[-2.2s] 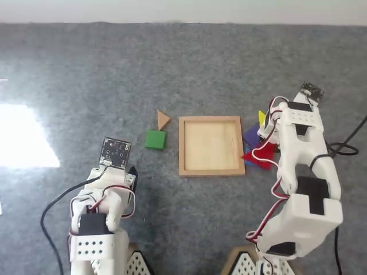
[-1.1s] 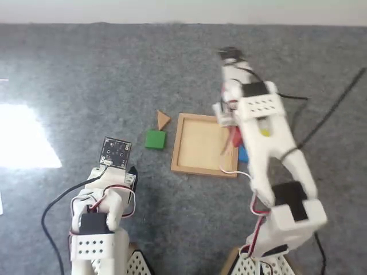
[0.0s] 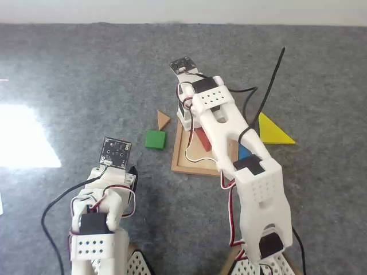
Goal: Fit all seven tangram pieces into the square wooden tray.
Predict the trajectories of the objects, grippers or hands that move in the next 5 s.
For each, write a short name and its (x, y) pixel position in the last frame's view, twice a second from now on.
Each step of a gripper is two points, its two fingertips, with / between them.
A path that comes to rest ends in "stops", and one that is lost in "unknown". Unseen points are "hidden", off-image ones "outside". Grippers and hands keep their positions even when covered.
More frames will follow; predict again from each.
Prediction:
square wooden tray: (206, 146) (206, 146) (206, 146) (206, 146) (206, 146) (206, 142) (208, 142) (216, 146) (224, 148) stops
large red triangle: (202, 137) (202, 137) (202, 137) (191, 148) (190, 147) (190, 142) (191, 141) (198, 145) (205, 149) stops
large yellow triangle: (272, 132) (272, 132) (272, 132) (272, 132) (272, 132) (272, 132) (272, 132) (276, 132) (280, 133) hidden (281, 133)
purple triangle: hidden hidden hidden hidden (252, 134) (252, 134) (254, 134) hidden hidden hidden (261, 129)
small blue triangle: (245, 155) (245, 155) (245, 155) (245, 155) hidden (245, 155) hidden hidden (267, 153) stops
right gripper: (198, 136)/(208, 131) (197, 122)/(209, 117) (225, 127)/(236, 124) (197, 140)/(206, 136) (195, 154)/(203, 149) (196, 149)/(204, 144) (202, 154)/(210, 149) (217, 159)/(225, 154) (227, 158)/(235, 154) (262, 139)/(272, 135) (276, 140)/(292, 131)

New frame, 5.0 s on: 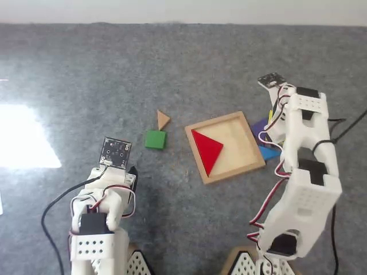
large yellow triangle: (281, 133) (279, 135) (280, 133) (281, 132) hidden (217, 132) stops
purple triangle: (261, 129) (258, 127) (257, 125) (256, 122) (256, 122) hidden hidden hidden hidden hidden hidden
right gripper: (276, 140)/(292, 131) (267, 137)/(284, 129) (269, 134)/(283, 127) (271, 131)/(282, 125) (253, 119)/(261, 112) (229, 135)/(228, 124) (224, 138)/(221, 126) (222, 138)/(220, 125) (227, 140)/(226, 126) (239, 144)/(241, 133) (251, 148)/(256, 139)

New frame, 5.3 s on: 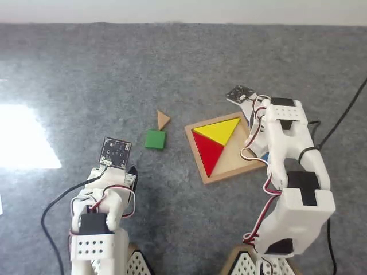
small tan triangle: (162, 120) (162, 120) (162, 120) hidden hidden hidden hidden (218, 140) (214, 150) stops
right gripper: (258, 150)/(265, 143) (221, 134)/(233, 128) (182, 124)/(198, 117) (160, 129)/(176, 121) (156, 132)/(171, 124) (171, 124)/(178, 120) (213, 111)/(220, 109) (215, 140)/(222, 138) (210, 149)/(219, 147) (210, 147)/(224, 144) (254, 142)/(268, 140)

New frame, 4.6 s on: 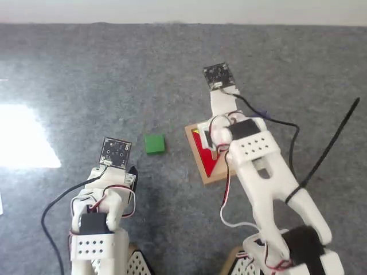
square wooden tray: (225, 148) (225, 148) (225, 148) (215, 145) (211, 144) stops
large red triangle: (207, 151) (207, 151) (207, 151) (197, 147) (193, 146) stops
large yellow triangle: (218, 130) (218, 130) (218, 130) (212, 128) (209, 127) stops
small tan triangle: (213, 148) (213, 148) (213, 148) (202, 145) (198, 143) stops
left gripper: (130, 168)/(134, 166) (130, 168)/(134, 166) (130, 168)/(134, 166) (130, 168)/(134, 166) (130, 168)/(134, 166) (130, 168)/(134, 166) (128, 165)/(133, 163) (121, 160)/(132, 165) (114, 156)/(131, 166) (111, 154)/(132, 168) (113, 156)/(134, 171)
right gripper: (210, 147)/(225, 143) (265, 141)/(279, 140) (263, 146)/(276, 144) (249, 146)/(261, 143) (243, 142)/(255, 139) (262, 167)/(272, 164) (291, 201)/(298, 201) (292, 202)/(298, 202) stops

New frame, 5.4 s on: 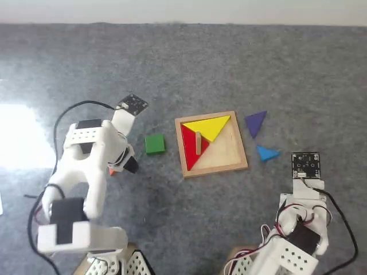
orange parallelogram: (118, 159) (122, 161) (117, 156) (116, 155) (115, 154) (116, 162) (132, 174) (134, 174) (135, 174) (133, 169) (131, 163)
left gripper: (115, 158)/(135, 172) (115, 160)/(128, 170) (112, 154)/(125, 162) (112, 154)/(125, 164) (112, 154)/(123, 162) (113, 160)/(123, 168) (127, 172)/(137, 181) (126, 176)/(138, 187) (127, 178)/(138, 190) (122, 170)/(133, 181) (118, 163)/(128, 173)

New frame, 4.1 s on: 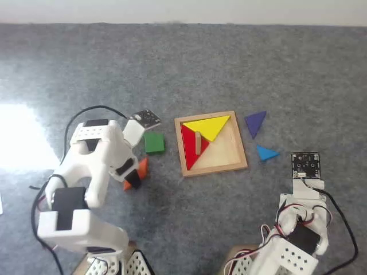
orange parallelogram: (135, 174) (133, 168) (130, 163) (128, 160) (125, 157) (123, 155) (120, 154) (117, 152) (126, 152) (160, 148) (194, 145)
left gripper: (127, 177)/(138, 188) (121, 169)/(131, 179) (118, 162)/(128, 172) (120, 158)/(130, 168) (121, 155)/(132, 163) (121, 152)/(132, 161) (118, 151)/(131, 161) (115, 150)/(130, 161) (124, 150)/(135, 159) (159, 146)/(171, 152) (195, 141)/(206, 146)

